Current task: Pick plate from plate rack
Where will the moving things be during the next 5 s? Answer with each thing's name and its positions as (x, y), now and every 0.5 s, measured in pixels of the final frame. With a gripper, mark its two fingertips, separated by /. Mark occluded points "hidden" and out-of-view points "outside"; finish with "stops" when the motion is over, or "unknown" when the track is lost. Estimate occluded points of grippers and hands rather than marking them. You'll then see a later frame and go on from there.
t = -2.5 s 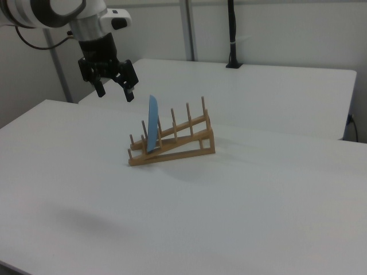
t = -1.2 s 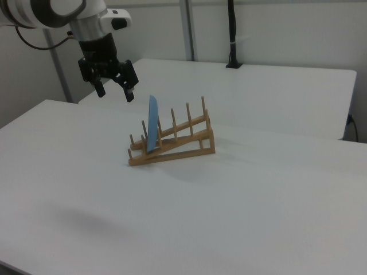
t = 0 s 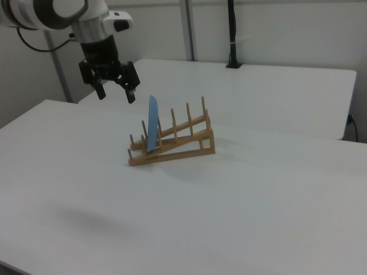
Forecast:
blue plate: (153, 124) (153, 124) (153, 124) (153, 124) (153, 124) (153, 124) (153, 120) (154, 112) (154, 110) (154, 115) (154, 119)
gripper: (132, 102)/(105, 98) (145, 94)/(117, 93) (155, 90)/(135, 87) (160, 108)/(147, 106) (160, 110)/(150, 109) (156, 106)/(150, 105) (155, 106)/(152, 105) (155, 104)/(153, 104) (153, 91)/(151, 91) (153, 92)/(151, 92) (156, 95)/(146, 94)

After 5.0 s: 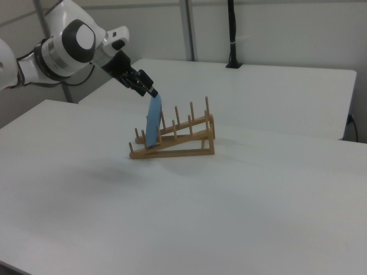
blue plate: (154, 120) (154, 120) (153, 117) (152, 111) (151, 104) (147, 116) (138, 150) (135, 178) (144, 193) (150, 198) (151, 199)
gripper: (156, 95)/(145, 94) (157, 107)/(146, 106) (159, 114)/(151, 112) (156, 113)/(155, 112) (155, 104)/(154, 104) (147, 108)/(146, 108) (144, 136)/(142, 136) (163, 178)/(161, 178) (173, 196)/(170, 195) (185, 199)/(164, 192) (172, 151)/(151, 140)

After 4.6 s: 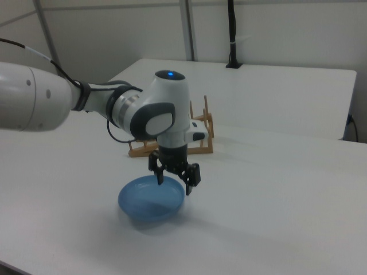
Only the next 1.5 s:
gripper: (188, 195)/(163, 186) (160, 134)/(139, 122) (121, 111)/(101, 100) (131, 103)/(108, 94)

